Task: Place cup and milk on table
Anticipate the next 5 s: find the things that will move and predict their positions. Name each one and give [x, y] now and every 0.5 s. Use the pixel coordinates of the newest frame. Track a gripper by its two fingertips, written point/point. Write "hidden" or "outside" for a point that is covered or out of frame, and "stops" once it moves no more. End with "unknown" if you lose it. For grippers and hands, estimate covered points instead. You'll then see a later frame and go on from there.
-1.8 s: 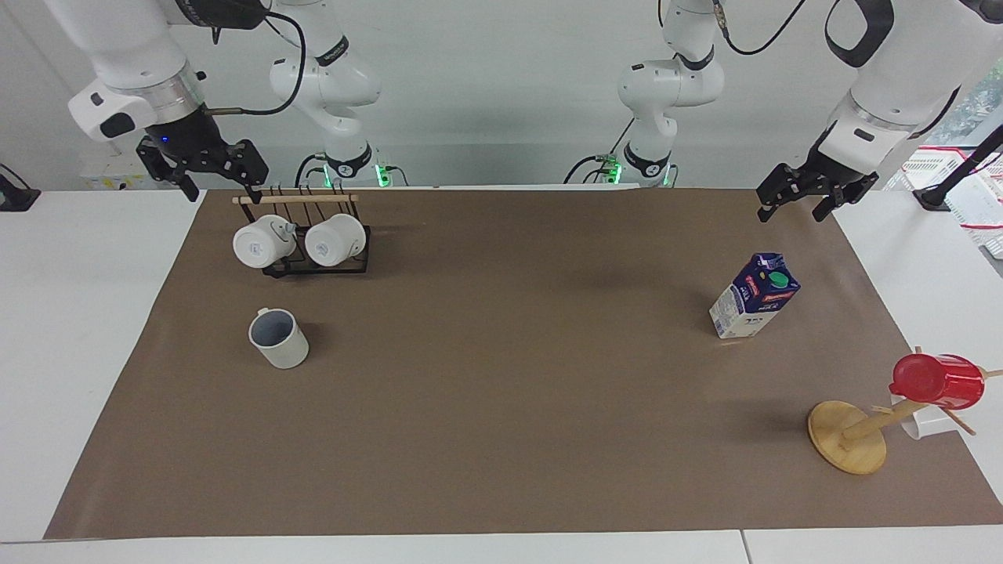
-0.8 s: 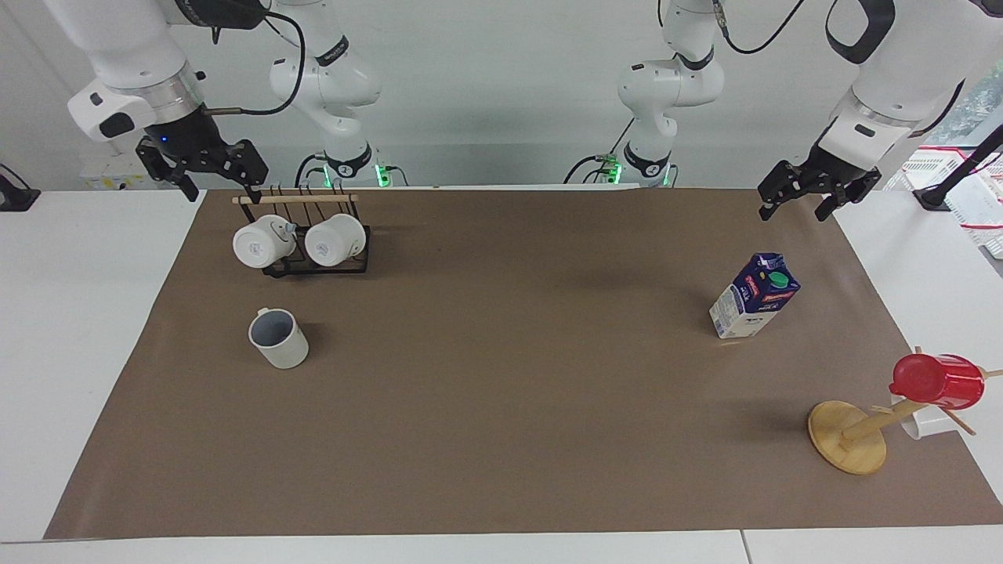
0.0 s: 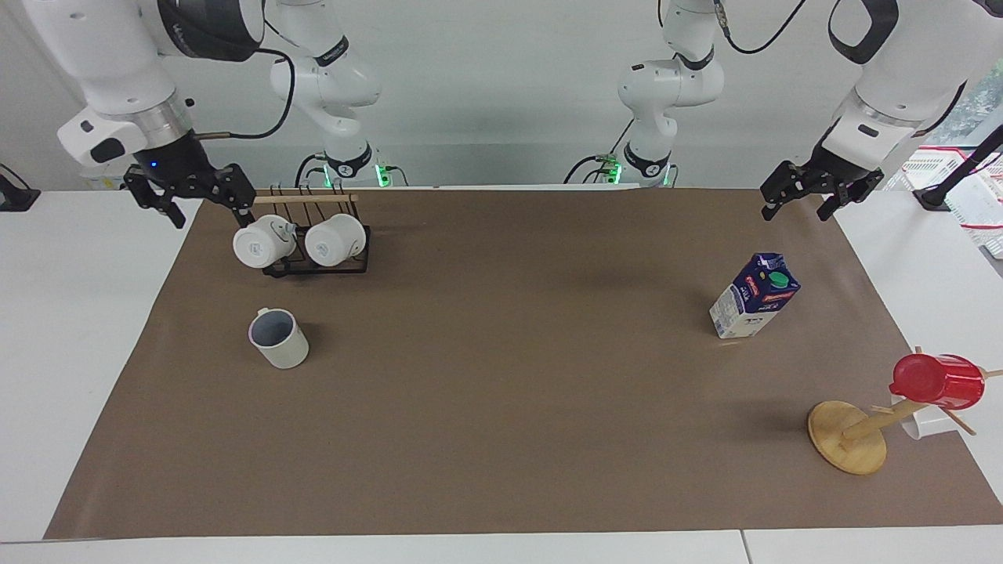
white cup with grey interior: [277, 337] [277, 337] [277, 337] [277, 337] [277, 337] [291, 329] [356, 320] [432, 312] [459, 315] stops
blue and white milk carton: [754, 298] [754, 298] [754, 298] [754, 298] [754, 298] [761, 299] [775, 285] [748, 280] [664, 288] [592, 301] [555, 312]
robot's left gripper: [770, 216]/[822, 216] [775, 220]/[827, 220] [771, 252]/[819, 250] [759, 275]/[804, 271] [758, 279]/[802, 275] [766, 284]/[786, 282] [791, 259]/[812, 257] [768, 254]/[790, 251] [675, 266]/[697, 264] [580, 279]/[602, 275] [540, 296]/[562, 294]
robot's right gripper: [185, 223]/[244, 222] [211, 302]/[264, 295] [229, 334]/[276, 323] [229, 342]/[274, 332] [248, 345]/[275, 338] [262, 342]/[264, 342] [330, 329]/[332, 328] [424, 315]/[426, 314] [443, 319]/[445, 318] [443, 325]/[444, 324] [440, 324]/[456, 321]

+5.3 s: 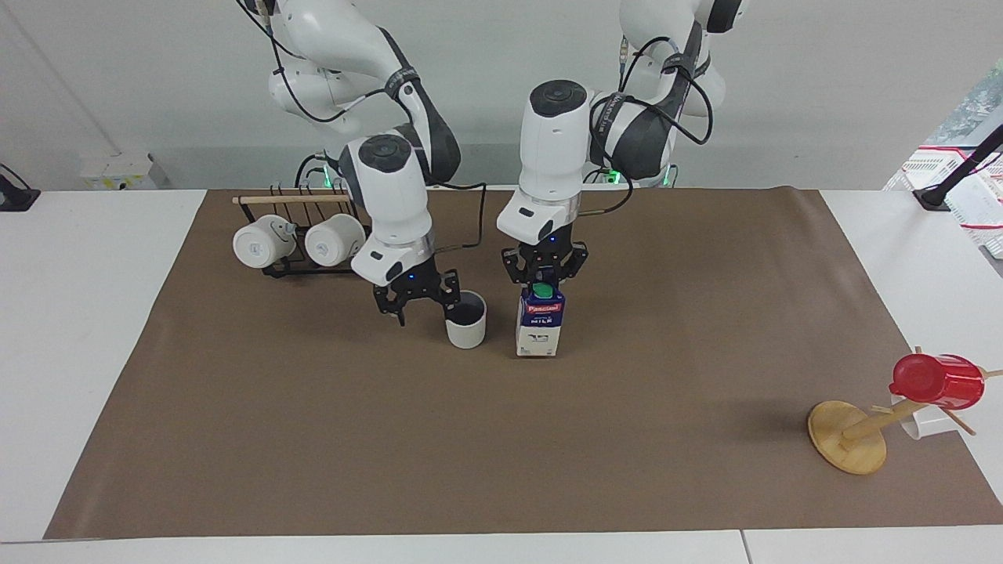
robot's left gripper: [531, 296]/[552, 294] [516, 292]/[537, 289] [512, 290]/[533, 287] [504, 286]/[552, 279] [589, 261]/[638, 250] [712, 257]/[764, 252] [777, 219]/[830, 215] [775, 209]/[828, 206] stops
robot's right gripper: [406, 323]/[444, 317] [338, 277]/[391, 276] [238, 224]/[294, 231] [203, 202]/[261, 210] [193, 208]/[250, 215] [199, 211]/[255, 216] stops

